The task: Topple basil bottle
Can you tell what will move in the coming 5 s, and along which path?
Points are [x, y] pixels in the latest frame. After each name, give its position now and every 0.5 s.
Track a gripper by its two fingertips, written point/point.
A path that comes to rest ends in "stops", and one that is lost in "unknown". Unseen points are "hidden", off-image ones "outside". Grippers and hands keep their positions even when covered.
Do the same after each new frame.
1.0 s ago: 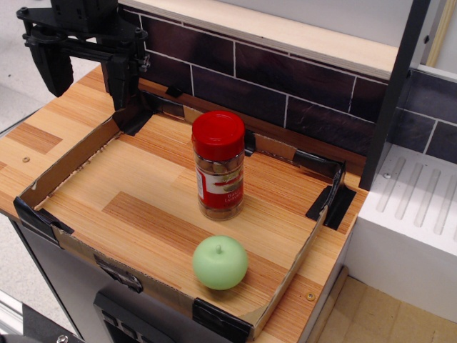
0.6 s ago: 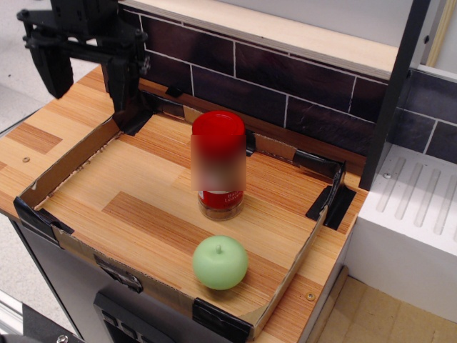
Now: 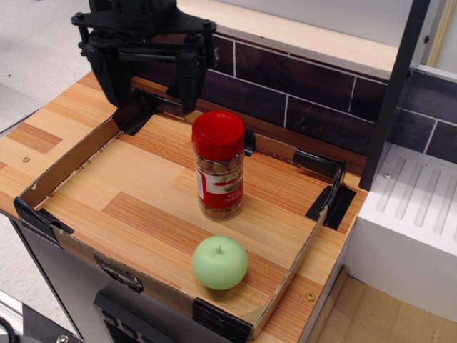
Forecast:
red-capped basil bottle: [219, 165] [219, 165] [219, 165] [219, 164] [219, 163] [176, 166] [137, 166] [121, 175] [125, 177] [126, 192] [121, 193]
black robot gripper: [119, 106]/[188, 114] [177, 118]/[246, 124] [179, 134]/[245, 140] [186, 141]/[248, 145] [186, 142]/[248, 146] [141, 139]/[204, 141] [101, 135]/[164, 135] [85, 144]/[147, 139] [93, 147]/[149, 142] [101, 153]/[158, 150] [101, 138]/[160, 131]

